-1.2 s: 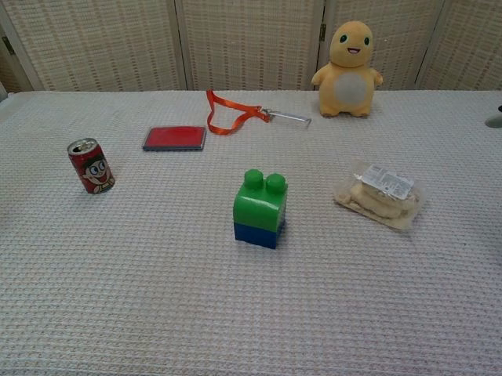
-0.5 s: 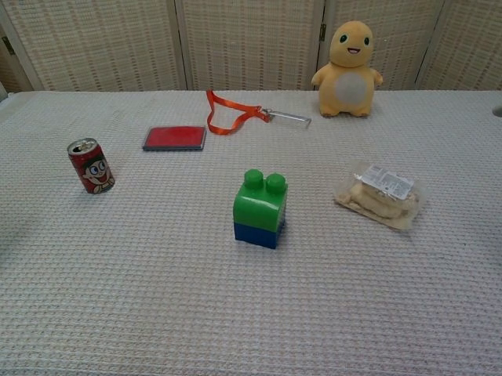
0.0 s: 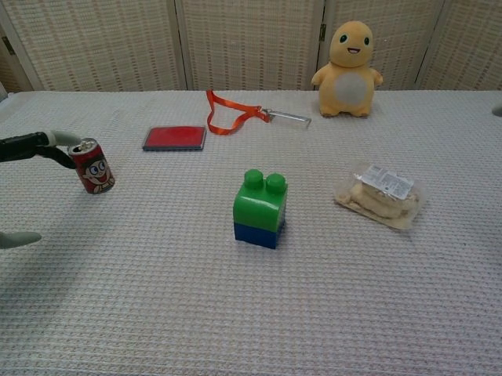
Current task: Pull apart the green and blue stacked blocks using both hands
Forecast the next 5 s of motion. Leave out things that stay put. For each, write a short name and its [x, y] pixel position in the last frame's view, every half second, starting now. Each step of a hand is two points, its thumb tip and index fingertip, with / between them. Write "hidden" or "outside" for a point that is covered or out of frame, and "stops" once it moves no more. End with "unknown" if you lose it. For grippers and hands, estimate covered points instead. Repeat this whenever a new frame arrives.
green toy block: [260, 201] [260, 201] [260, 201] [260, 201] [260, 201] [260, 202] [260, 203] [256, 198] [244, 172] [231, 142] [224, 126]
blue toy block: [260, 222] [260, 222] [260, 222] [260, 222] [260, 222] [260, 222] [259, 224] [256, 218] [247, 196] [237, 168] [231, 153]
left robot hand: [40, 237]/[81, 140] [125, 216]/[142, 132] [166, 215]/[179, 135] [215, 222]/[225, 146] [238, 224]/[243, 151] [253, 224]/[256, 151] [257, 225]/[259, 158] [254, 219]/[254, 165] [243, 195]/[237, 143] [230, 166]/[218, 112] [223, 149]/[207, 95]
right robot hand: [500, 200]/[492, 112] [500, 197]/[494, 110] outside [500, 208]/[489, 121] [500, 205]/[494, 118] [500, 205]/[493, 118] [500, 203]/[495, 116] [500, 212]/[485, 122] [470, 216]/[440, 132] [402, 206]/[370, 136] [322, 180]/[300, 126]

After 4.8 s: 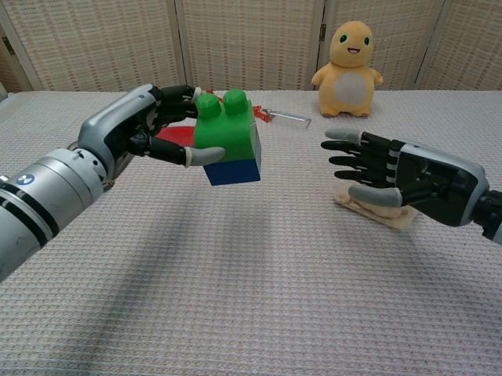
green toy block: [225, 128] [222, 121] [226, 121] [228, 123] [227, 123] [224, 116] [207, 112] [170, 129] [146, 160] [149, 186] [155, 206]
blue toy block: [232, 155] [228, 149] [232, 149] [234, 151] [236, 152] [240, 156] [255, 161] [279, 156] [328, 165] [324, 189] [325, 198]
left robot hand: [224, 152]/[209, 97] [222, 144]/[204, 92] [225, 144]/[208, 92] [227, 145]/[210, 94] [227, 146]/[210, 95] [224, 140]/[206, 89] [206, 135]/[191, 86] [167, 152]/[161, 103] [142, 182]/[140, 136] [146, 206]/[146, 163] [152, 217]/[157, 150]
right robot hand: [349, 191]/[325, 133] [281, 164]/[264, 116] [256, 172]/[250, 125] [242, 174]/[245, 131] [241, 172]/[248, 131] [245, 177]/[253, 136] [262, 183]/[265, 138] [290, 179]/[281, 126] [340, 186]/[325, 135] [337, 207]/[317, 161] [357, 215]/[320, 157]

